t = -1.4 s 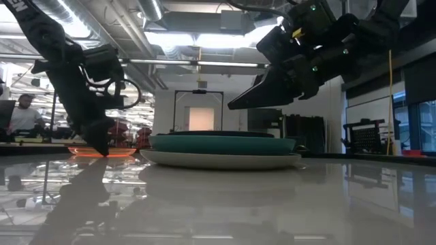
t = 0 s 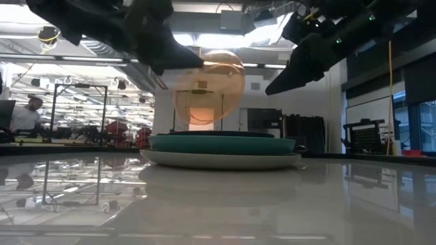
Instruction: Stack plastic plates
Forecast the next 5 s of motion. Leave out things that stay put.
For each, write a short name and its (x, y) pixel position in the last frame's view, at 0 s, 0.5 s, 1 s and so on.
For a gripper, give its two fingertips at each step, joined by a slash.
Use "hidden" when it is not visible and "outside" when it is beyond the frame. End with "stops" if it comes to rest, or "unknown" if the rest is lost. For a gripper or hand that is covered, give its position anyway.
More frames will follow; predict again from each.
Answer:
translucent pink plate: hidden hidden hidden hidden hidden hidden hidden hidden hidden (208, 115) (214, 98)
left gripper: (202, 67)/(204, 61) (199, 93)/(204, 89) (197, 119)/(204, 116) (185, 143)/(198, 140) (185, 147)/(198, 145) (185, 148)/(196, 146) (183, 148)/(190, 146) (180, 149)/(184, 147) (182, 141)/(186, 139) (191, 111)/(194, 109) (198, 89)/(202, 86)
right gripper: (268, 95)/(265, 91) (268, 99)/(266, 95) (269, 102)/(266, 99) (270, 113)/(267, 109) (268, 119)/(265, 115) (266, 117)/(264, 113) (266, 117)/(264, 113) (266, 116)/(264, 112) (266, 116)/(263, 111) (269, 105)/(267, 101) (279, 87)/(276, 83)

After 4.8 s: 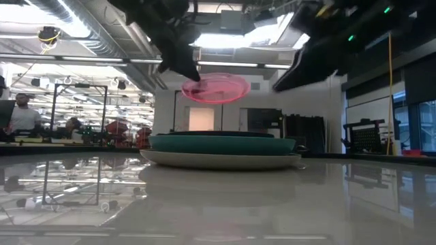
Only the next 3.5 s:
translucent pink plate: (215, 88) (212, 113) hidden hidden hidden hidden hidden hidden
left gripper: (198, 82)/(200, 79) (199, 100)/(204, 97) (183, 99)/(188, 96) (156, 86)/(160, 82) (129, 72)/(132, 68) (122, 65)/(124, 61) (119, 60)/(121, 56) (116, 55)/(118, 51)
right gripper: (276, 92)/(273, 88) (283, 79)/(280, 75) (296, 76)/(293, 72) (312, 81)/(309, 76) (328, 86)/(326, 81) (333, 83)/(331, 78) (336, 79)/(334, 74) (338, 75)/(336, 70)

